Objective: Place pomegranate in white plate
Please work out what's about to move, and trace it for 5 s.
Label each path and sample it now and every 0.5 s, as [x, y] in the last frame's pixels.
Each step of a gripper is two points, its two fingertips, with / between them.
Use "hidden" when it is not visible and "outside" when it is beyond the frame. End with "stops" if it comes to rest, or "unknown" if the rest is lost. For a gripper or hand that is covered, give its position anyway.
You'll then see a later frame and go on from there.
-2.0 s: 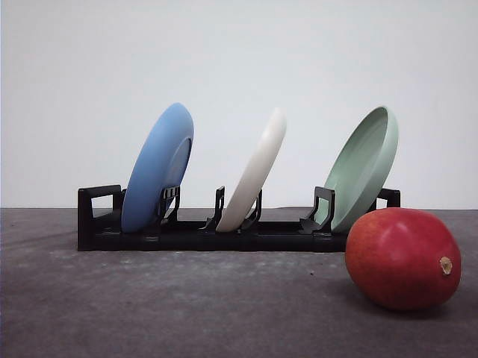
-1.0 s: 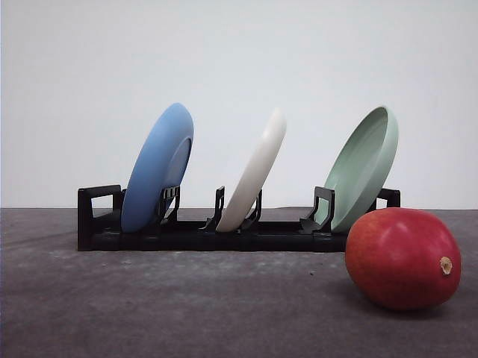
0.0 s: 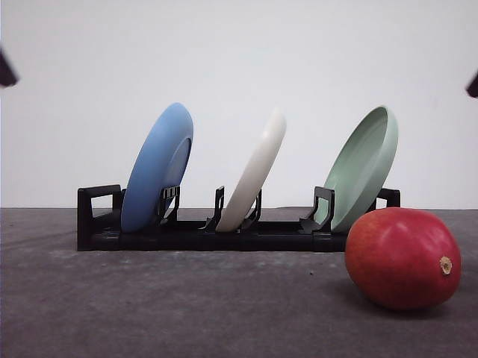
white plate: [252, 170] [252, 170] [252, 170] [252, 170] [252, 170] [252, 170] [251, 170] [250, 164] [247, 132] [230, 99] [190, 122]
robot's left gripper: [16, 79]/[17, 79] [82, 60]/[92, 58] [114, 49]/[129, 44] [214, 73]/[234, 70] [260, 131]/[282, 132] [263, 161]/[286, 163] [279, 161]/[282, 162] [282, 154]/[282, 154] [279, 97]/[280, 96] [296, 14]/[297, 14] outside
robot's right gripper: [463, 94]/[464, 94] [417, 67]/[431, 74] [408, 57]/[433, 68] [406, 46]/[431, 58] [406, 46]/[431, 58] [406, 46]/[431, 58] [406, 46]/[431, 58] [406, 46]/[431, 58] [406, 46]/[431, 58] [406, 46]/[431, 58] [407, 50]/[432, 62]

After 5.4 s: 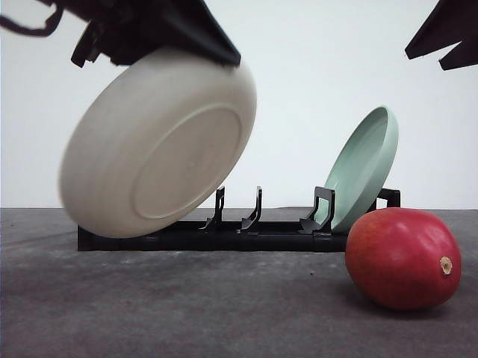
white plate: [158, 141] [167, 192] [176, 242] [184, 283] stops
red pomegranate: [403, 259] [403, 259] [403, 259] [403, 259] [403, 259] [403, 259] [403, 259] [403, 259] [403, 259] [316, 179] [212, 222]
robot's left gripper: [239, 66]/[240, 65] [286, 199]/[286, 200] [268, 274]/[270, 276] [251, 290]/[279, 315] [167, 219]/[199, 210] [13, 145]/[41, 134] outside outside outside outside outside
robot's right gripper: [407, 53]/[432, 65] [410, 55]/[436, 66] [410, 55]/[436, 66] [410, 55]/[436, 66] [415, 71]/[441, 82] [423, 95]/[452, 111] [409, 140]/[447, 160] [357, 219]/[421, 233] [350, 274]/[403, 285] [269, 187]/[311, 204] [169, 220]/[214, 233]

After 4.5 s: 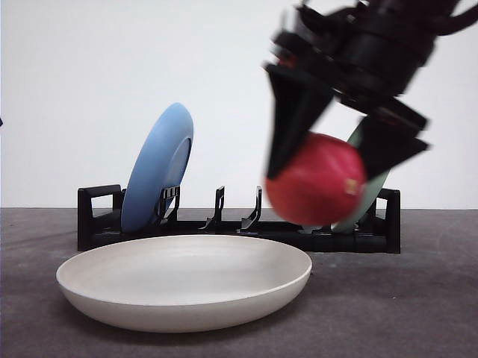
red pomegranate: [316, 179] [212, 222] [205, 233] [199, 243] stops
robot's right gripper: [269, 187]/[311, 204] [169, 220]/[214, 233] [158, 248]/[208, 255] [150, 246]/[212, 256] [189, 145]/[240, 163] [329, 162]/[374, 177] [380, 162]/[425, 178] [400, 167]/[403, 168] stops

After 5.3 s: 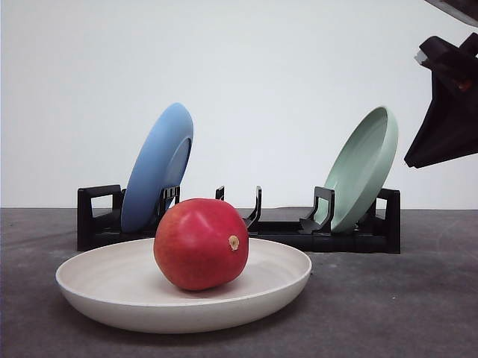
robot's right gripper: [400, 166]/[403, 167] [400, 166]/[403, 167] [400, 165]/[403, 166] outside outside outside stops

